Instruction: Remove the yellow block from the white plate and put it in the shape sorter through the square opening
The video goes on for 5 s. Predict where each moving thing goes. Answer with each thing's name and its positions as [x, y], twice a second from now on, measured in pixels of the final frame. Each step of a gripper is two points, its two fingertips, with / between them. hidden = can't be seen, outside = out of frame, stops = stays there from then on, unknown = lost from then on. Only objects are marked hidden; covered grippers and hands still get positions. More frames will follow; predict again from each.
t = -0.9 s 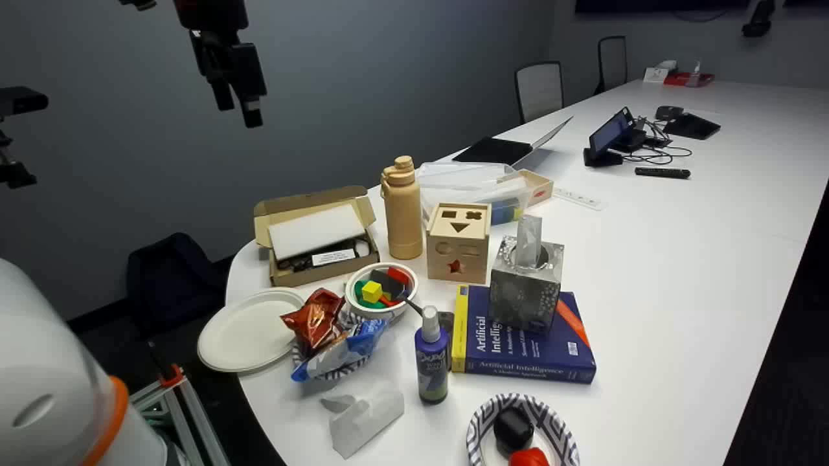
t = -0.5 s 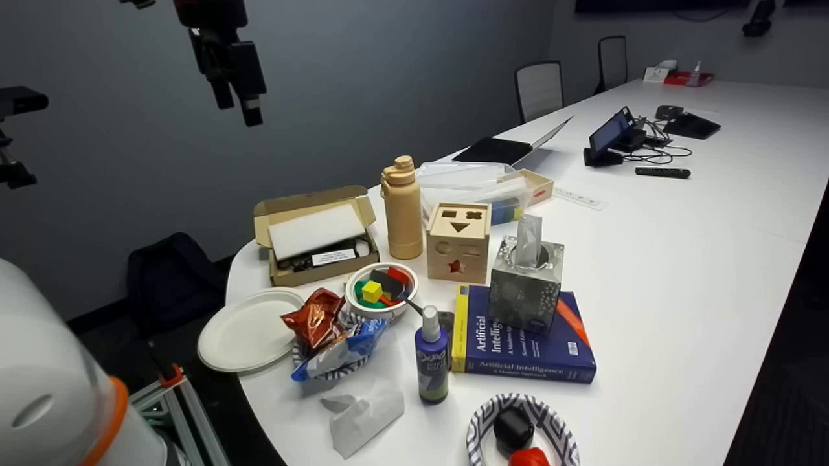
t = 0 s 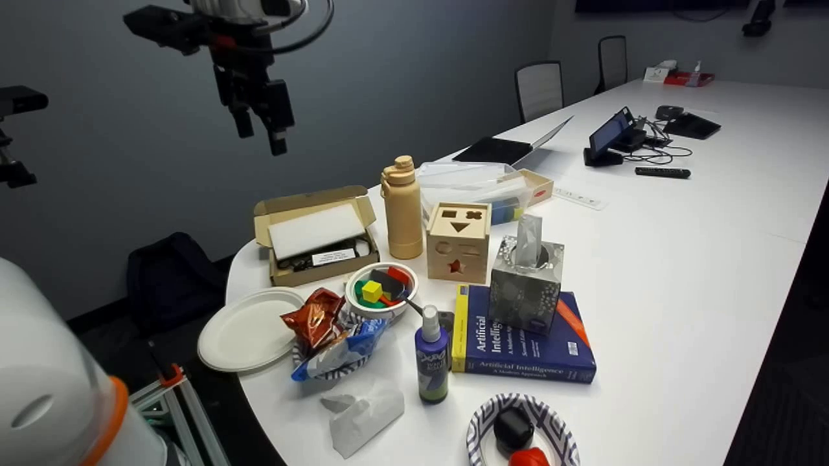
yellow block: [372, 291] [372, 291] [372, 291] [372, 291] [372, 291] [372, 291] [372, 291] [372, 291] [372, 290] [374, 283] [383, 263]
gripper: [281, 153]/[250, 138] [324, 215]/[290, 199] [360, 254]/[327, 237] [364, 283]/[332, 265] [368, 291]/[335, 274] [379, 291]/[347, 274] [388, 294]/[356, 277] [386, 295]/[355, 278] [379, 298]/[359, 287] [376, 294]/[364, 288] [387, 271]/[375, 265]

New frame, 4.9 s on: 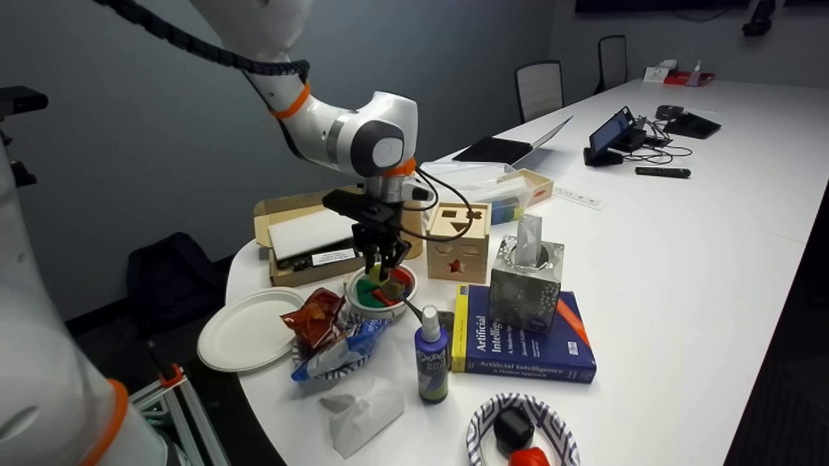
yellow block: [378, 273] [398, 234] [424, 211] [450, 197] [446, 203] [448, 202] [449, 203] [449, 209] [448, 212] [447, 228] [446, 249]
gripper: [382, 281]/[370, 275] [400, 239]/[390, 234] [433, 206]/[425, 201] [451, 201]/[445, 195] [443, 207]/[441, 200] [446, 204]/[445, 197] [448, 207]/[447, 200] [447, 212]/[447, 204] [444, 216]/[444, 208] [445, 216]/[446, 203] [441, 202]/[441, 182]

